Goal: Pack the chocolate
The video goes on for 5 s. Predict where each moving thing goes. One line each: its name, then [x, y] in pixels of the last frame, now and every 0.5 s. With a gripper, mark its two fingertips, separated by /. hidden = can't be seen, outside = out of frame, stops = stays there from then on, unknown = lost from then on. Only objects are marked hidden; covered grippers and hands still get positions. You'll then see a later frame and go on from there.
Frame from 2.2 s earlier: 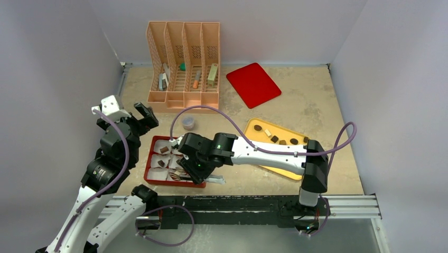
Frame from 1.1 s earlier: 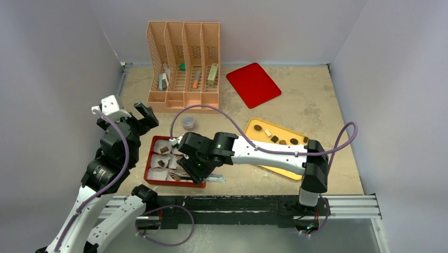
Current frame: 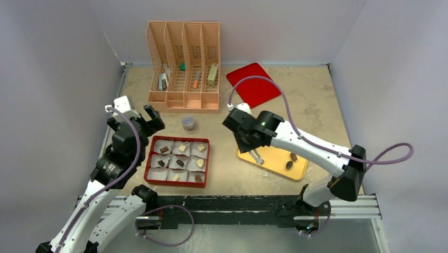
metal tongs: [249, 145] [264, 136] [264, 136] [264, 136] [264, 136] [265, 136] [239, 134] [207, 141] [185, 159] [178, 170] [177, 172]
brown oval chocolate: hidden hidden hidden hidden hidden [255, 125] [222, 122] [186, 132] [162, 156] [156, 171] [156, 176]
robot's left gripper: [134, 119]/[157, 111] [135, 118]/[157, 111] [135, 119]/[158, 111] [135, 119]/[158, 111] [135, 119]/[158, 111] [135, 118]/[158, 110] [131, 115]/[154, 106] [120, 114]/[144, 103] [112, 115]/[136, 104] [109, 118]/[133, 106] [107, 118]/[131, 106]
robot's right gripper: [243, 148]/[250, 145] [262, 138]/[270, 136] [261, 134]/[269, 132] [260, 137]/[268, 135] [262, 138]/[268, 137] [262, 136]/[267, 135] [243, 132]/[248, 131] [202, 144]/[207, 141] [180, 163]/[184, 159] [176, 176]/[180, 171] [176, 176]/[180, 171]

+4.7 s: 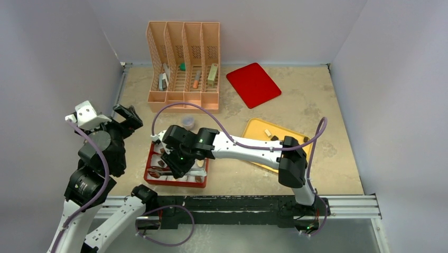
metal tongs: [177, 172] [178, 172] [178, 172] [185, 160] [225, 126] [266, 104] [290, 99] [295, 99] [296, 105] stops
robot's left gripper: [108, 118]/[131, 106] [107, 118]/[131, 106] [107, 118]/[131, 106] [114, 117]/[138, 106] [132, 120]/[155, 112] [141, 121]/[164, 115] stops
robot's right gripper: [176, 176]/[179, 171] [177, 176]/[181, 171] [176, 176]/[181, 170] [181, 163]/[186, 158] [220, 127]/[225, 124] [270, 98]/[276, 98] [289, 103]/[295, 103] [292, 101]/[299, 102] [288, 105]/[300, 107] [288, 97]/[296, 99] [269, 93]/[275, 93]

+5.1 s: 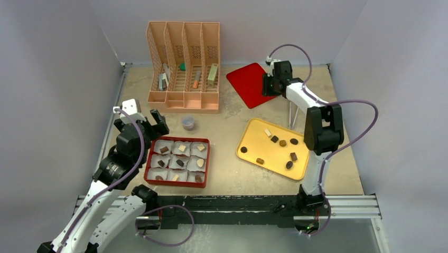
red box lid: [253, 85] [253, 85] [253, 85] [253, 86] [252, 87] [252, 92] [250, 101] [246, 111] [246, 114] stops
robot's left gripper: [140, 123]/[163, 117] [141, 123]/[163, 117] [141, 122]/[163, 117] [141, 122]/[164, 116] [147, 119]/[169, 116] [176, 107]/[194, 119] [198, 99]/[206, 115] [221, 93]/[222, 111] [227, 103]/[226, 119] [230, 104]/[229, 115] [229, 112]/[229, 114]
robot's right gripper: [263, 93]/[268, 93] [246, 99]/[250, 97] [244, 101]/[247, 99] [245, 102]/[246, 101] [247, 102]/[247, 102] [248, 102]/[248, 102] [245, 109]/[245, 109] [240, 116]/[240, 116] [239, 118]/[239, 118] [238, 116]/[238, 116] [236, 112]/[239, 110]

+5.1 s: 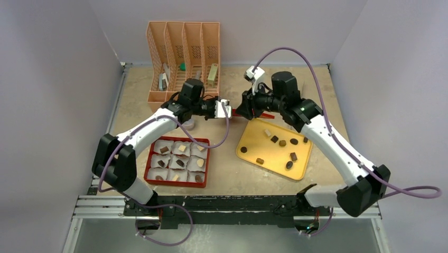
red box lid: [247, 114] [241, 111] [236, 113] [227, 117] [213, 113] [198, 114] [171, 137] [169, 141] [167, 145] [166, 151] [165, 156]
robot's left gripper: [228, 110]/[228, 113] [221, 105]/[222, 108] [218, 108]/[219, 111] [207, 94]/[212, 112] [144, 64]/[174, 73] [130, 85]/[157, 75] [122, 98]/[146, 83] [120, 112]/[139, 95] [135, 128]/[151, 113] [133, 138]/[148, 123] [128, 135]/[142, 118]
robot's right gripper: [235, 111]/[240, 106] [245, 116]/[252, 100] [243, 118]/[245, 110] [240, 116]/[240, 115] [229, 107]/[230, 107] [215, 110]/[216, 110] [187, 130]/[188, 130] [184, 131]/[185, 132] [182, 139]/[183, 140] [181, 145]/[182, 146] [181, 149]/[182, 150]

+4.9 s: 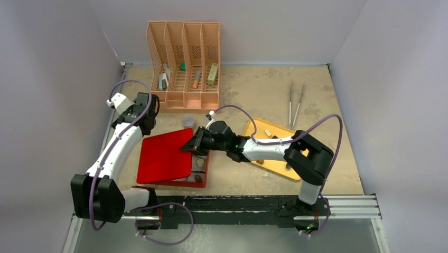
red box lid: [165, 156] [167, 157] [171, 157] [177, 158] [181, 159] [184, 159] stops
robot's left gripper: [129, 135]/[143, 118] [129, 140]/[142, 124] [135, 142]/[147, 128] [138, 144]/[151, 132] [139, 144]/[152, 132] [140, 144]/[151, 133] [147, 144]/[159, 133] [157, 142]/[165, 134] [157, 144]/[168, 134] stops
robot's right gripper: [181, 149]/[182, 149] [184, 151]/[185, 152] [189, 151]/[190, 152] [197, 154]/[200, 156] [202, 152]/[206, 155] [210, 153]/[215, 156] [212, 153]/[218, 156] [211, 152]/[216, 154] [213, 152]/[219, 155] [211, 153]/[218, 155] [208, 153]/[216, 155]

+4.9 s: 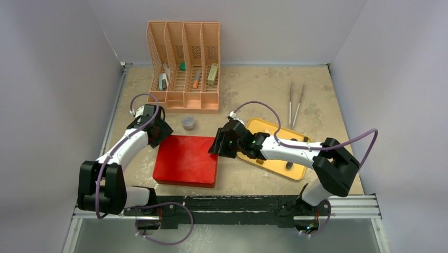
robot's left gripper: [160, 142]/[169, 134] [163, 137]/[172, 130] [163, 134]/[174, 126] [162, 132]/[173, 125] [161, 134]/[172, 127] [163, 137]/[174, 129] [164, 135]/[172, 129] [165, 133]/[172, 126] [167, 129]/[174, 122] [167, 129]/[173, 122] [155, 122]/[167, 114]
robot's right gripper: [209, 152]/[218, 154] [209, 154]/[216, 155] [211, 153]/[217, 155] [214, 144]/[218, 145] [204, 160]/[204, 160] [215, 177]/[215, 177] [207, 151]/[207, 151] [210, 142]/[210, 142] [212, 134]/[212, 134] [218, 142]/[218, 142] [214, 136]/[228, 131]

